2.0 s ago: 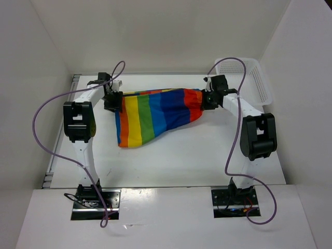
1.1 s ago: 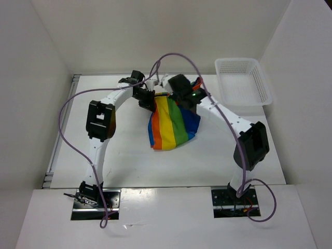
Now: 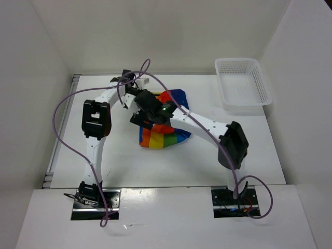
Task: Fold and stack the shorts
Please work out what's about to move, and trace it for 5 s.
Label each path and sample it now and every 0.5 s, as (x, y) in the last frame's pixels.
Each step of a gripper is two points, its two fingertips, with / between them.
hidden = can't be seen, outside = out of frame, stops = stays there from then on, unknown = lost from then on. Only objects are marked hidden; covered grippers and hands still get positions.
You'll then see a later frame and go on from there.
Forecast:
robot's left gripper: (144, 109)/(148, 110) (137, 94)/(143, 96) (143, 113)/(149, 113) (144, 115)/(151, 115) (149, 120)/(151, 120) (151, 107)/(151, 107) (154, 95)/(155, 95) (147, 95)/(154, 96) (149, 103)/(159, 106) (154, 115)/(162, 117) (157, 113)/(157, 113)
robot's right gripper: (146, 122)/(152, 107) (157, 100)/(165, 94) (155, 107)/(165, 102) (158, 109)/(166, 106) (163, 107)/(163, 107) (161, 108)/(161, 108) (159, 107)/(159, 107) (151, 101)/(162, 96) (172, 90)/(188, 85) (180, 130)/(193, 125) (177, 135)/(189, 131)

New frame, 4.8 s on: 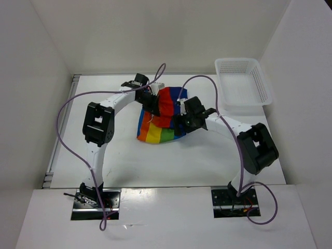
rainbow striped shorts: (163, 116) (159, 114) (157, 113) (154, 112) (152, 111) (150, 114) (150, 115) (151, 115) stops
robot's left gripper: (159, 116)/(159, 116) (154, 114)/(154, 114) (152, 108)/(152, 108) (152, 106)/(152, 106) (145, 112)/(145, 112) (136, 129)/(136, 129) (135, 129)/(136, 129) (125, 113)/(132, 111) (136, 110)/(141, 109) (136, 102)/(138, 102) (133, 96)/(140, 96)
robot's right gripper: (175, 134)/(187, 129) (176, 131)/(186, 130) (169, 126)/(180, 125) (172, 125)/(178, 125) (173, 123)/(173, 123) (173, 125)/(180, 123) (158, 114)/(163, 111) (162, 128)/(166, 126) (162, 125)/(165, 122) (165, 131)/(165, 131) (162, 127)/(163, 125)

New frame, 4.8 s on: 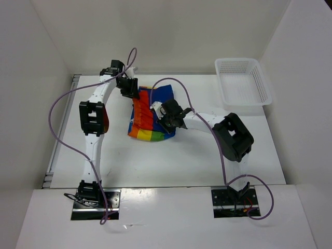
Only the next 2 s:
robot's left gripper: (135, 98)/(139, 98) (126, 93)/(135, 94) (86, 104)/(101, 103) (78, 111)/(95, 109) (75, 110)/(92, 108)
robot's right gripper: (165, 130)/(165, 130) (168, 100)/(175, 94) (233, 86)/(248, 83) (244, 101)/(261, 100) (242, 106)/(258, 105)

